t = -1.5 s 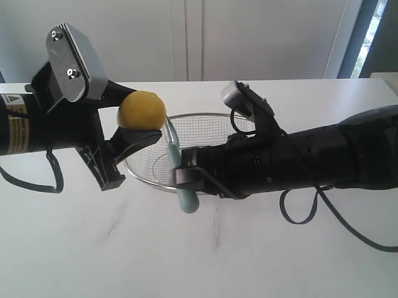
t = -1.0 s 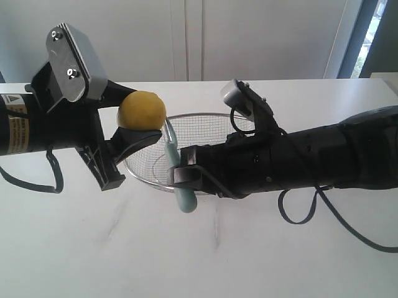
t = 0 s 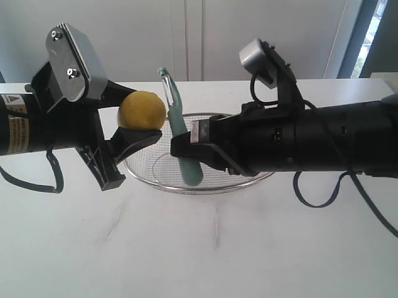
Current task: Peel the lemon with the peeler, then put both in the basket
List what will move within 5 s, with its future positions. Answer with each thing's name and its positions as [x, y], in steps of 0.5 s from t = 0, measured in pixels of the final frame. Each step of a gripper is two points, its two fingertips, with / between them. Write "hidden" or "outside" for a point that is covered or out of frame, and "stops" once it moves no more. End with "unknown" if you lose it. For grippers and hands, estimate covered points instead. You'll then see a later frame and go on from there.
teal peeler: [180, 129] [208, 138] [236, 148] [219, 158] [181, 163] [181, 150] [185, 123] [202, 130] [221, 147] [220, 159] [192, 160]
robot's right gripper: [170, 148]/[184, 151] [189, 129]/[205, 129] [243, 144]/[260, 142] [212, 197]/[228, 196] [174, 186]/[191, 183] [174, 175]/[191, 173] [176, 151]/[194, 150] [217, 127]/[236, 124] [244, 161]/[262, 159] [210, 168]/[226, 166] [179, 182]/[196, 179]

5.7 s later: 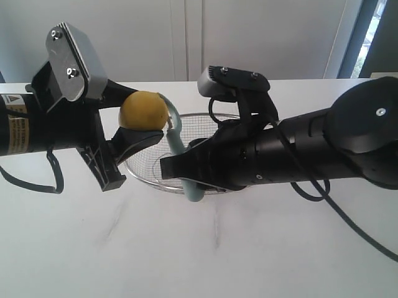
yellow lemon: [144, 112] [144, 112] [144, 112] [144, 112] [144, 112] [144, 112] [124, 108] [121, 85] [50, 102] [88, 137] [102, 145]
teal peeler: [180, 148] [179, 145] [178, 138] [181, 129] [188, 87] [234, 101] [267, 112] [267, 132] [260, 127] [246, 101] [233, 91]
robot's left gripper: [138, 99]/[162, 136] [138, 99]/[162, 136] [138, 99]/[162, 136] [138, 99]/[162, 136] [138, 99]/[162, 136] [138, 99]/[162, 136] [115, 102]/[146, 127] [125, 84]/[158, 98] [9, 69]/[54, 93] [86, 141]/[115, 166] [88, 143]/[116, 169]
robot's right gripper: [173, 171]/[190, 169] [173, 168]/[190, 166] [173, 162]/[190, 160] [175, 152]/[192, 151] [183, 118]/[201, 115] [246, 139]/[262, 119] [285, 152]/[301, 134] [272, 169]/[288, 157] [266, 163]/[283, 152] [248, 132]/[266, 123] [233, 105]/[247, 99]

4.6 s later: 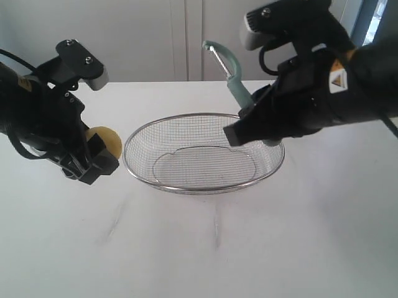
yellow lemon: [103, 145] [102, 145] [102, 145] [103, 145] [103, 145] [103, 145] [107, 145] [113, 145] [138, 148] [163, 151] [169, 152]
teal peeler: [243, 95] [230, 90] [225, 126] [223, 138] [219, 149] [215, 160] stops
robot's left gripper: [88, 142]/[116, 167] [88, 143]/[116, 169] [88, 143]/[116, 169] [88, 143]/[116, 169] [89, 143]/[117, 169] [89, 143]/[117, 169] [90, 144]/[118, 168] [98, 146]/[127, 168] [130, 109]/[161, 126] [159, 141]/[186, 157] [163, 150]/[189, 166]
robot's right gripper: [243, 121]/[260, 113] [228, 109]/[242, 103] [224, 146]/[237, 140] [225, 150]/[237, 144] [226, 165]/[238, 159] [221, 176]/[244, 164] [227, 128]/[259, 114] [322, 129]/[322, 129] stops

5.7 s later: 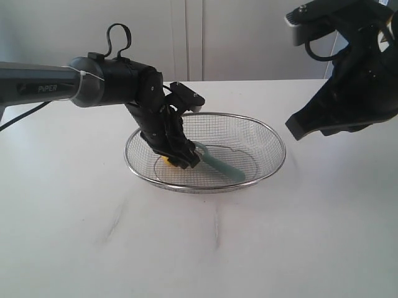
robot's left gripper: [165, 150]/[190, 166] [163, 150]/[195, 171] [139, 86]/[174, 106] [116, 87]/[118, 88] [116, 87]/[118, 88] [105, 70]/[107, 71] [48, 24]/[51, 25] outside outside outside outside

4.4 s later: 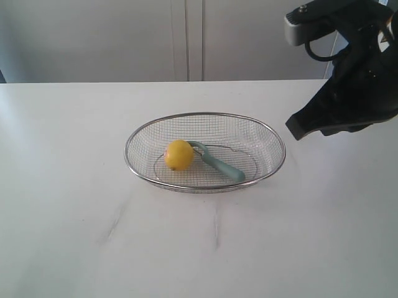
robot's right gripper: [323, 129]/[323, 129] [323, 129]/[323, 129] [323, 129]/[323, 129] [323, 129]/[323, 129] [323, 129]/[323, 129] outside outside outside outside outside outside

